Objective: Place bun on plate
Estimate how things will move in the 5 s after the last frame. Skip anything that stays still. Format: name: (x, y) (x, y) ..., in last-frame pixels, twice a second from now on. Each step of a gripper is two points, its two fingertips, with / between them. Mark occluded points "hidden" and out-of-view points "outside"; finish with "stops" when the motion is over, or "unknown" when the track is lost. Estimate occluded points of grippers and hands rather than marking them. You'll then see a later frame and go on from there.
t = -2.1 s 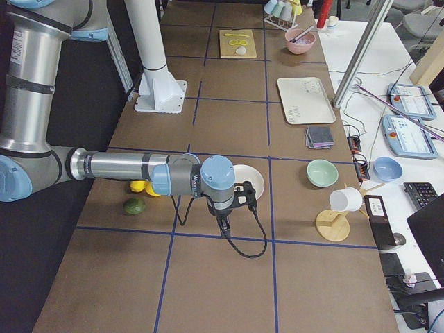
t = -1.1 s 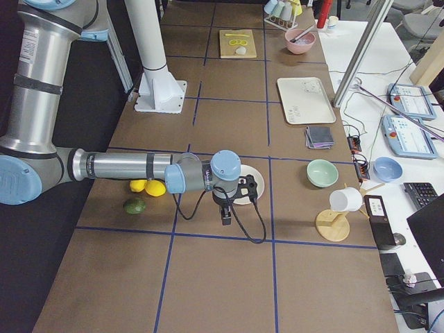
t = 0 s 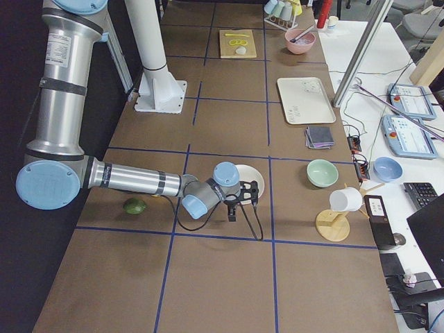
cream round plate: (243, 184) (240, 181) (236, 178) (237, 166) (244, 144) (246, 107) (245, 95) stops
left gripper: (232, 220)/(232, 213) (231, 213)/(231, 207) (230, 206)/(230, 201) (234, 191)/(234, 186) (243, 165)/(243, 160) (246, 124)/(246, 120) (242, 109)/(242, 105) (243, 113)/(243, 109) (247, 120)/(248, 116) (253, 141)/(255, 138) (254, 179)/(257, 176)

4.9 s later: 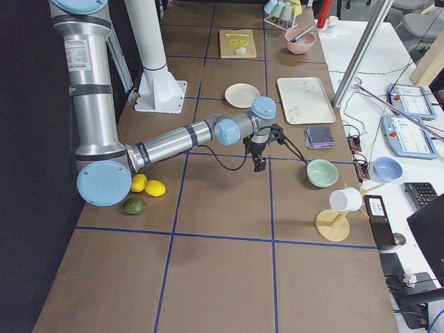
small white bun: (241, 51) (241, 51) (241, 51) (241, 51) (241, 51) (241, 51) (241, 51) (243, 53) (243, 68) (243, 87) (243, 95)
left gripper: (258, 171)/(262, 169) (243, 199)/(246, 195) (228, 226)/(229, 222) (219, 242)/(219, 237) stops
right gripper: outside outside outside (249, 31)/(249, 28) (245, 40)/(245, 36) (241, 49)/(241, 45) (240, 53)/(240, 49) (241, 53)/(242, 50) (242, 69)/(242, 65) (242, 87)/(243, 83) (244, 91)/(244, 87)

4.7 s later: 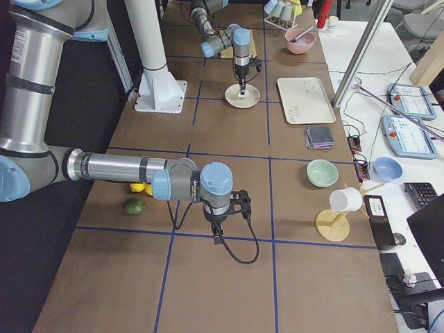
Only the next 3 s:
right gripper: (242, 95)/(243, 91) (245, 87)/(246, 83) (247, 79)/(248, 76) (249, 75)/(250, 71) outside outside outside

